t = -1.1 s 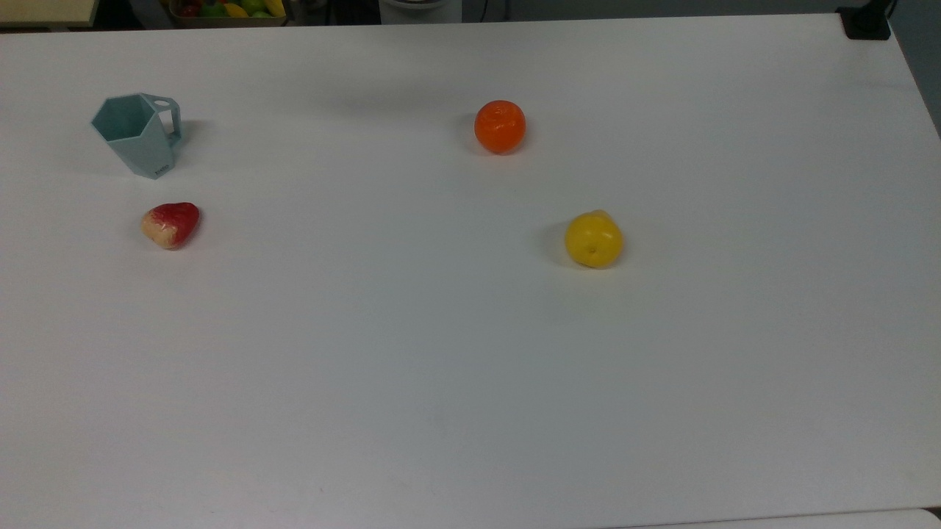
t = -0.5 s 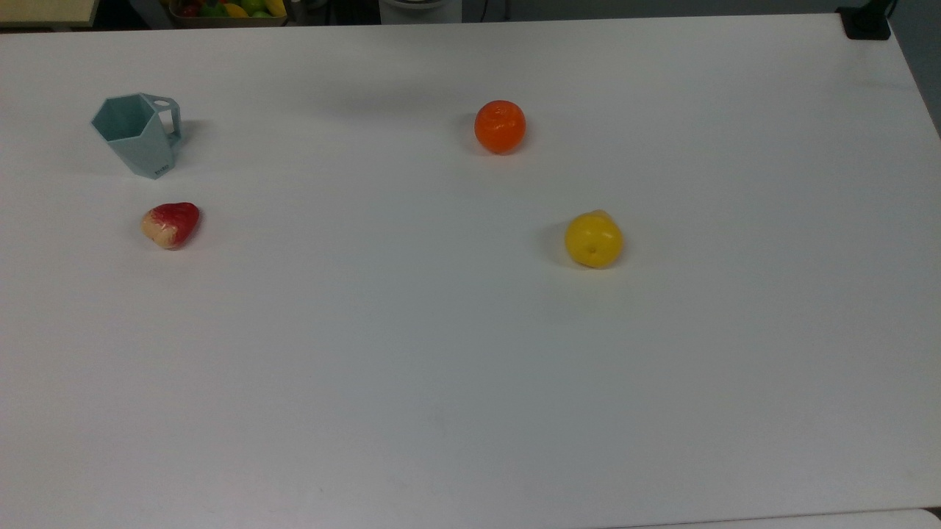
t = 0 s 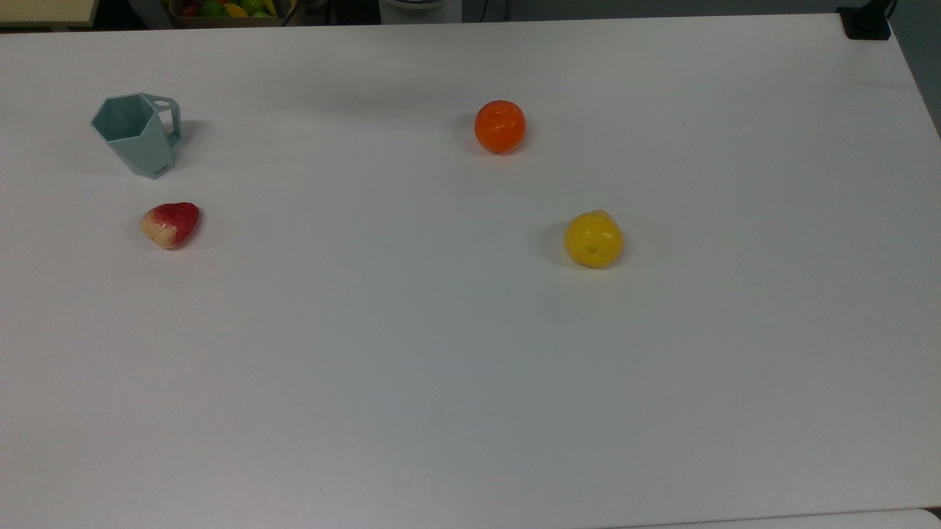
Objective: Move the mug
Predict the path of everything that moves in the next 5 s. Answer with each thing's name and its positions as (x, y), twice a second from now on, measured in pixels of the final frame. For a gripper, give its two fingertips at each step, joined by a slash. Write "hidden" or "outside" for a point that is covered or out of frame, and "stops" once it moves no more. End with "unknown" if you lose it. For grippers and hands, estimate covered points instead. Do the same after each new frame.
gripper: outside/(309, 24) outside/(273, 8) outside/(253, 24) (132, 7)/(175, 48) (144, 59)/(179, 99) (153, 81)/(184, 117) (157, 97)/(187, 129) (152, 108)/(180, 138) (157, 116)/(178, 138) (162, 122)/(174, 135) (161, 123)/(172, 134)

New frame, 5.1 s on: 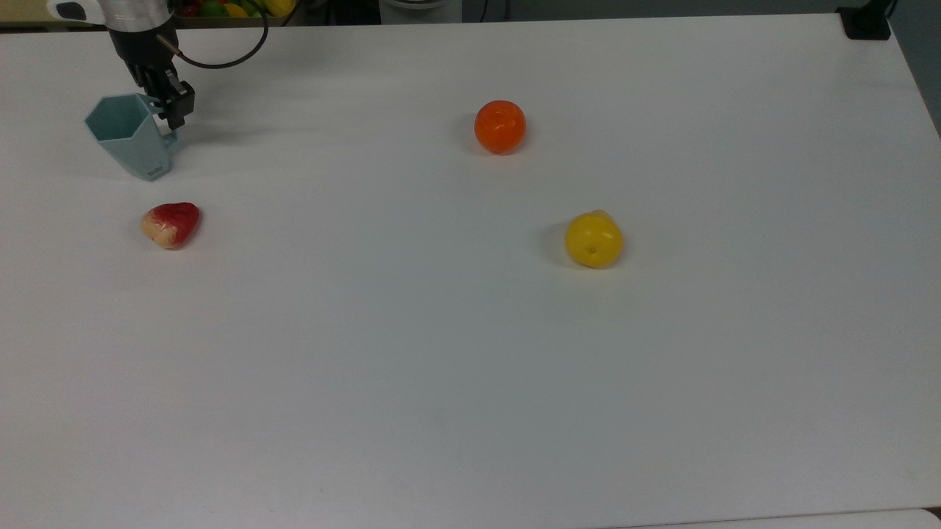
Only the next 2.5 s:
light blue hexagonal mug: (134, 135) (125, 136) (251, 167) (357, 197) (396, 215) (395, 221)
gripper: (160, 122)/(171, 133) (146, 118)/(158, 130) (260, 151)/(278, 160) (382, 194)/(402, 199) (404, 216)/(422, 221) (394, 212)/(434, 226)

